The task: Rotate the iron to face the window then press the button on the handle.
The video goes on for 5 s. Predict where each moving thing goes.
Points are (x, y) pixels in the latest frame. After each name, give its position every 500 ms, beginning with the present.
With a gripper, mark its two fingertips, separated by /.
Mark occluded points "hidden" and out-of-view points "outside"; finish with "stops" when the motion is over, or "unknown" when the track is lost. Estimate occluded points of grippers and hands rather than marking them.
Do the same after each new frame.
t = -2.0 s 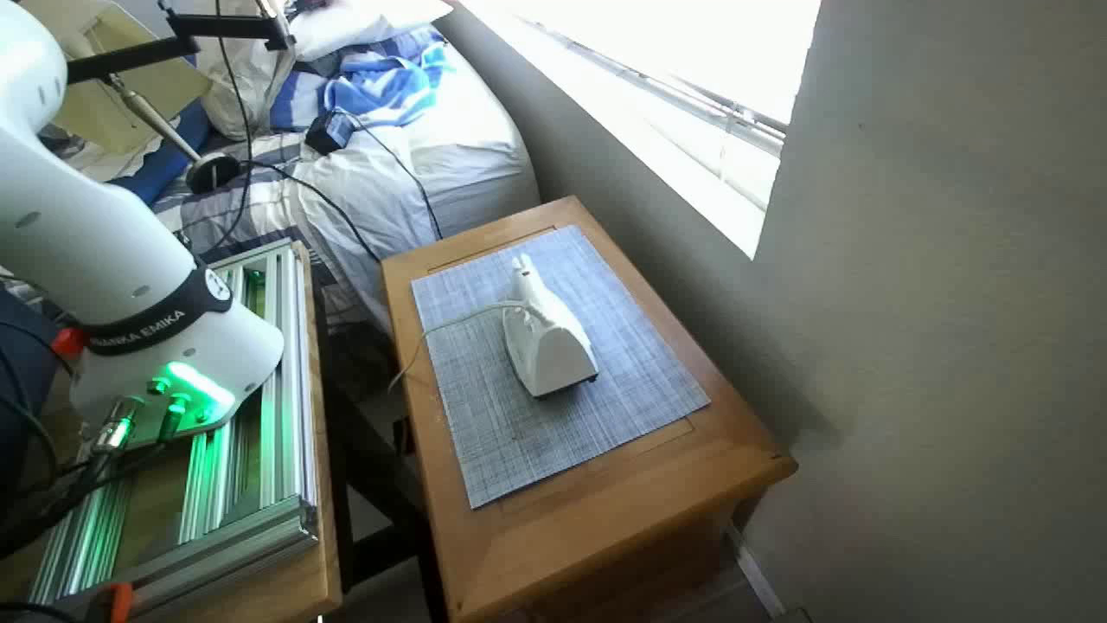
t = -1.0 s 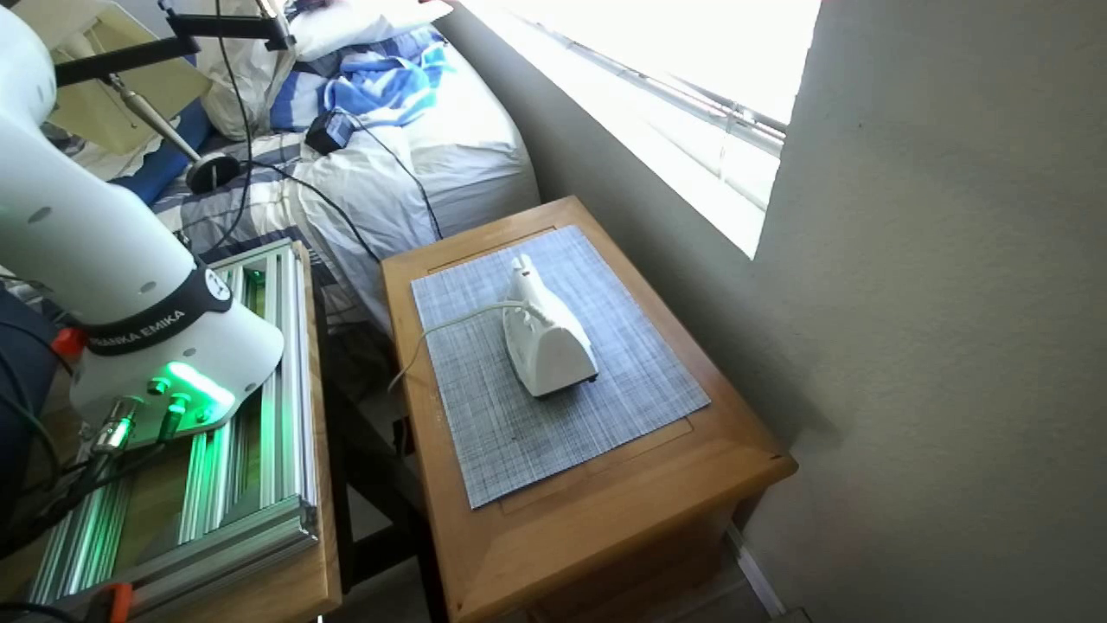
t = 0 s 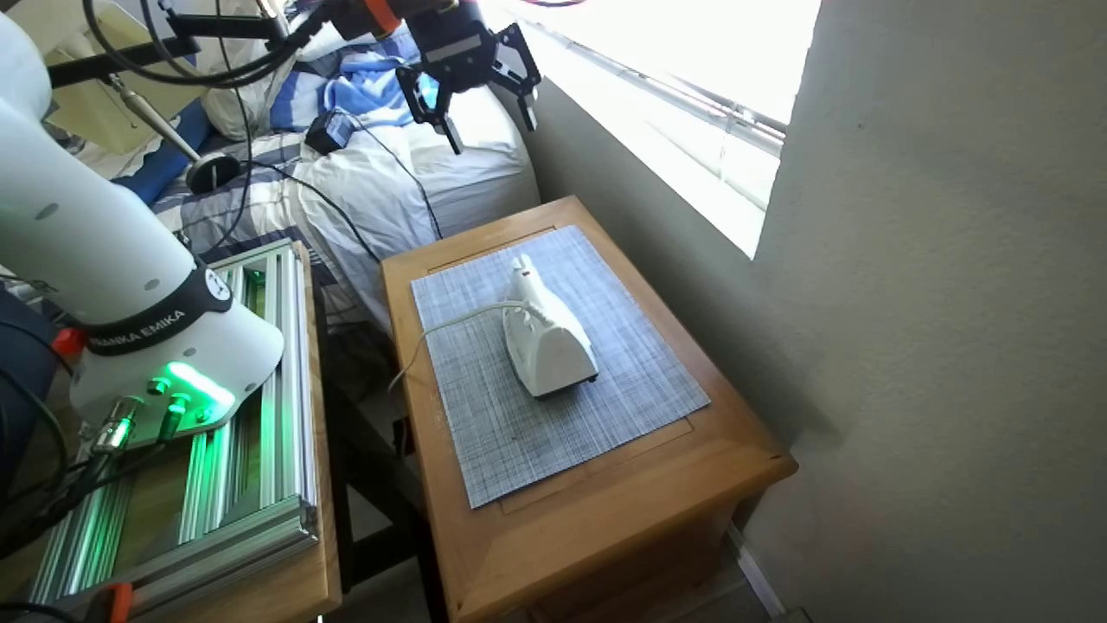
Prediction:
gripper: (531, 127)/(464, 149) (533, 130)/(467, 151) (533, 178)/(465, 195) (542, 210)/(475, 229) (544, 245)/(479, 263) (550, 268)/(487, 285) (548, 282)/(488, 298) (545, 294)/(512, 303) (543, 297)/(521, 303) (543, 300)/(520, 306) (535, 299)/(511, 301)

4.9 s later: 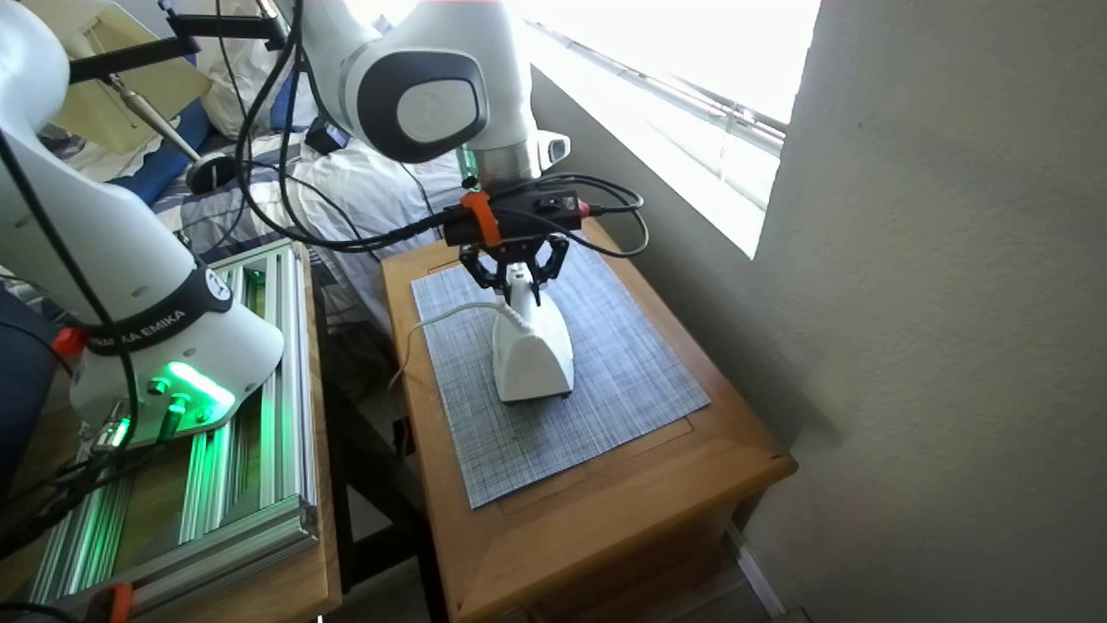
white clothes iron: (531, 336) (528, 329) (526, 322) (517, 320) (507, 318) (505, 318) (507, 318) stops
gripper: (536, 302)/(512, 305) (541, 287)/(518, 286) (536, 289)/(516, 282) (523, 291)/(508, 281) (511, 295)/(499, 283) (508, 295)/(498, 282) (506, 299)/(498, 285) (510, 301)/(502, 287) (517, 302)/(505, 281) (534, 289)/(513, 254) (549, 266)/(526, 233)

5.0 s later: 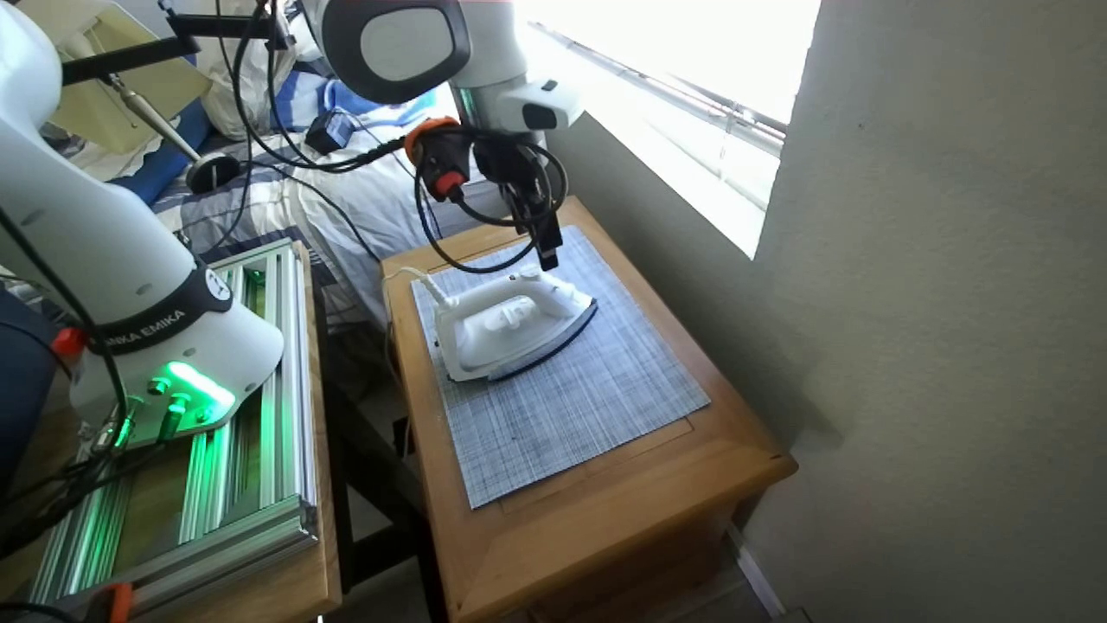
gripper: (549, 266)/(526, 233) (542, 255)/(521, 226) (531, 248)/(522, 236) (524, 240)/(524, 240) (520, 245)/(519, 245) (516, 254)/(516, 254) (520, 256)/(520, 256) (523, 260)/(523, 259) stops

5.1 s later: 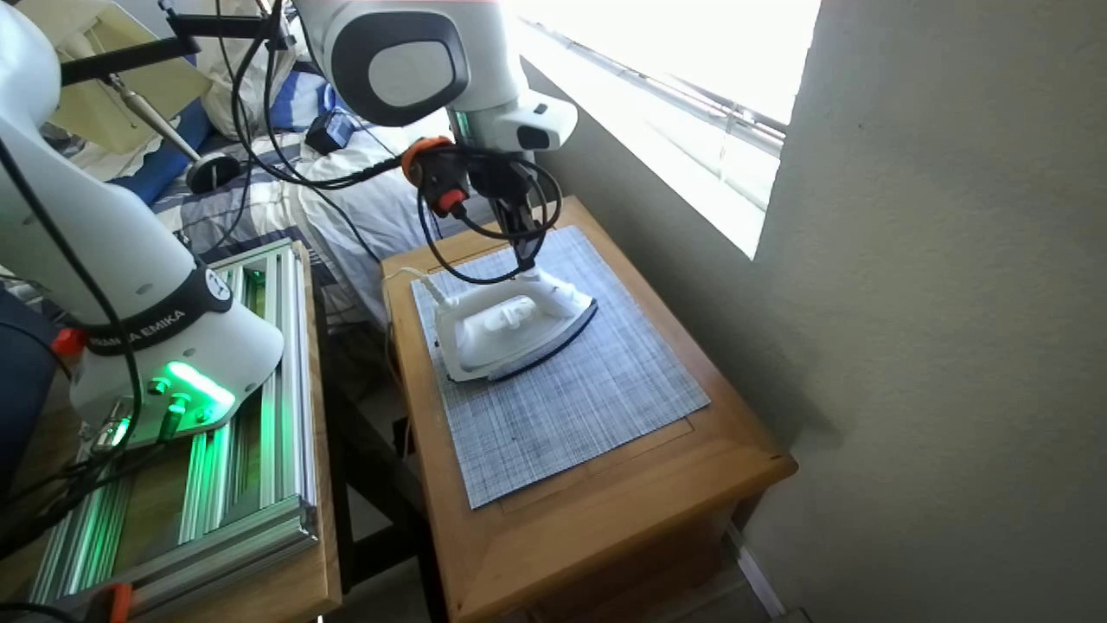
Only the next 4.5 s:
gripper: (527, 266)/(527, 266) (528, 267)/(527, 267) (530, 268)/(530, 268) (530, 268)/(530, 268) (530, 268)/(530, 268) (531, 268)/(530, 267) (533, 267)/(533, 267) (545, 249)/(540, 244) (548, 239)/(526, 219) (541, 221)/(510, 194)

